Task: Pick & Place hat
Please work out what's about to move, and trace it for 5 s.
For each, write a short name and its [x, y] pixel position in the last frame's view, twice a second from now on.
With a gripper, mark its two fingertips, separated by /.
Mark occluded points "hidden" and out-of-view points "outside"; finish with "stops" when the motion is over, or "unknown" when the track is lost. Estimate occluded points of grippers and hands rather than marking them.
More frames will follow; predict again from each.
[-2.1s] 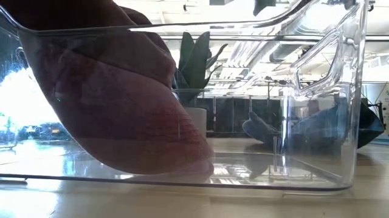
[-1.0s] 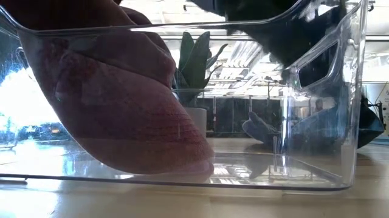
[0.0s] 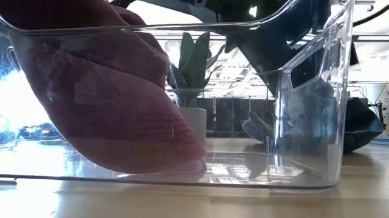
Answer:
dark blue cap: [318, 125] [315, 111] [311, 92] hidden hidden hidden hidden hidden hidden hidden hidden
robot's left gripper: [333, 129]/[341, 136] [323, 124]/[323, 125] [325, 12]/[325, 12] outside outside outside outside outside outside outside outside

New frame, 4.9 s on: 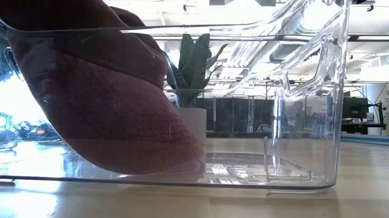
robot's left gripper: outside outside outside outside outside outside outside outside [106, 22]/[109, 20] [99, 84]/[113, 79] [130, 106]/[131, 108]

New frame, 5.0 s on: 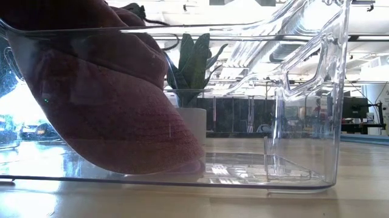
plant in white pot: [191, 91] [192, 91] [201, 91] stops
maroon cap: hidden hidden hidden hidden [159, 74] [215, 17] [260, 18] [269, 25] [277, 23] [293, 28] [294, 29]
robot's left gripper: [130, 106]/[131, 108] [142, 114]/[140, 122] [148, 116]/[150, 127] [146, 105]/[147, 106] [139, 39]/[140, 39] outside outside outside outside outside outside
robot's right gripper: outside outside outside outside outside outside outside outside outside [282, 8]/[283, 9] [294, 12]/[294, 13]

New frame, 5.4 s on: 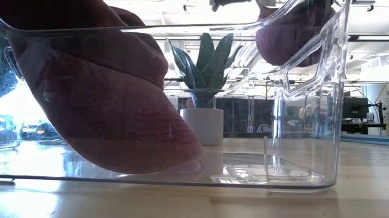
maroon cap: [294, 30] [291, 31] [286, 33] [281, 48] [281, 53] [285, 51] [287, 45] [286, 46] [290, 39] [294, 28] [292, 24]
robot's left gripper: outside [253, 4]/outside outside [251, 21]/[251, 21] [246, 25]/[246, 25] [261, 6]/[261, 6] outside [260, 0]/[260, 0] outside [260, 2]/[260, 2] [260, 1]/[260, 1]
robot's right gripper: [292, 14]/[292, 14] [290, 11]/[290, 11] [290, 7]/[291, 10] [303, 14]/[305, 17] [287, 8]/[285, 8] [295, 76]/[295, 76] [286, 48]/[286, 48] [292, 48]/[292, 48] [295, 70]/[295, 70] [299, 22]/[299, 22] [292, 3]/[290, 12]

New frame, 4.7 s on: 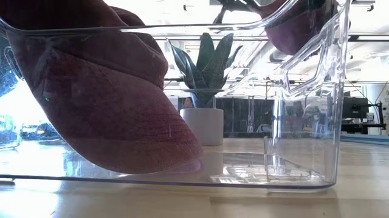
maroon cap: [296, 23] [290, 25] [289, 33] [289, 41] [291, 46] [295, 42] [295, 53] [297, 61] [298, 65] [297, 75] [294, 86]
robot's left gripper: [260, 2]/[260, 2] [260, 2]/[260, 2] outside outside outside [269, 7]/[269, 7] [269, 10]/[269, 10] [283, 17]/[283, 17] [275, 29]/[275, 29] [272, 33]/[272, 33] [270, 51]/[270, 51]
robot's right gripper: [297, 7]/[296, 9] [293, 17]/[290, 24] [296, 32]/[295, 34] [276, 41]/[276, 42] [306, 52]/[305, 57] [345, 25]/[338, 47] [316, 43]/[313, 49] [311, 41]/[309, 46] [316, 76]/[320, 86] [304, 91]/[308, 97] [306, 96]/[308, 111]

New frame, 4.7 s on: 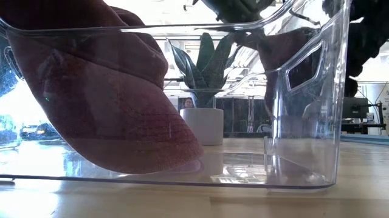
maroon cap: [296, 80] [293, 90] [293, 77] [292, 59] [291, 59] [288, 62] [288, 59] [289, 52] [289, 44] [289, 34] [286, 27]
robot's left gripper: [271, 40]/[271, 40] [271, 51]/[271, 51] [272, 31]/[272, 31] [264, 34]/[265, 34] [257, 45]/[257, 45] [251, 57]/[251, 57] [268, 21]/[268, 21] [272, 17]/[272, 17] [260, 26]/[260, 26] [262, 8]/[262, 8] [251, 11]/[251, 11]
robot's right gripper: [304, 94]/[308, 105] [296, 72]/[300, 93] [307, 11]/[307, 40] outside outside outside [345, 67]/[345, 67] [337, 77]/[342, 88] [335, 60]/[334, 74] [329, 40]/[325, 55] outside/[325, 17]

